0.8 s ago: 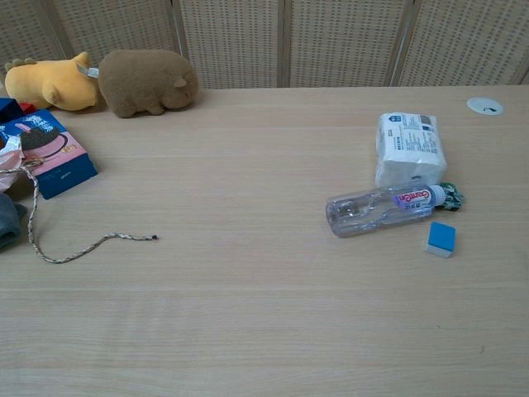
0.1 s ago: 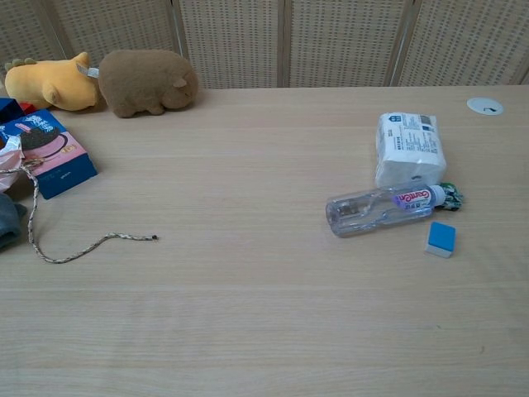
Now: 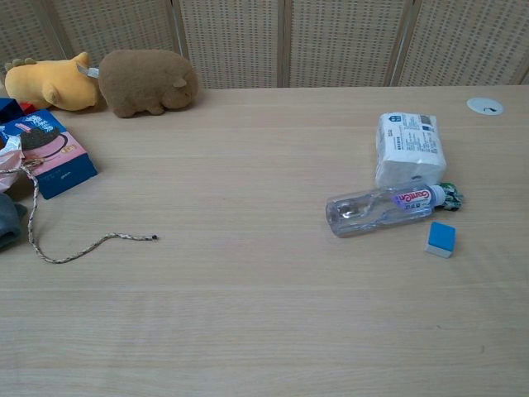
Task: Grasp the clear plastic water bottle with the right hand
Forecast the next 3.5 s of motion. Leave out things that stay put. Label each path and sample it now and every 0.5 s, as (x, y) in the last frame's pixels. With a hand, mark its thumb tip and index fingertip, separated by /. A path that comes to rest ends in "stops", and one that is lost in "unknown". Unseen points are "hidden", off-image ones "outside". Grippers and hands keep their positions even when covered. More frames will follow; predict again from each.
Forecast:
clear plastic water bottle: (383, 209) (383, 209) (383, 209) (383, 209) (383, 209) (390, 219) (414, 221) (450, 176)
blue and white block: (441, 239) (441, 239) (441, 239) (441, 239) (441, 239) (441, 239) (451, 247) (454, 249)
robot hand: outside (437, 223)/(369, 121) (395, 230)/(333, 144) (381, 243)/(325, 169) (382, 249)/(331, 183) (385, 250)/(357, 212) (389, 245)/(374, 214) (416, 203)/(401, 169)

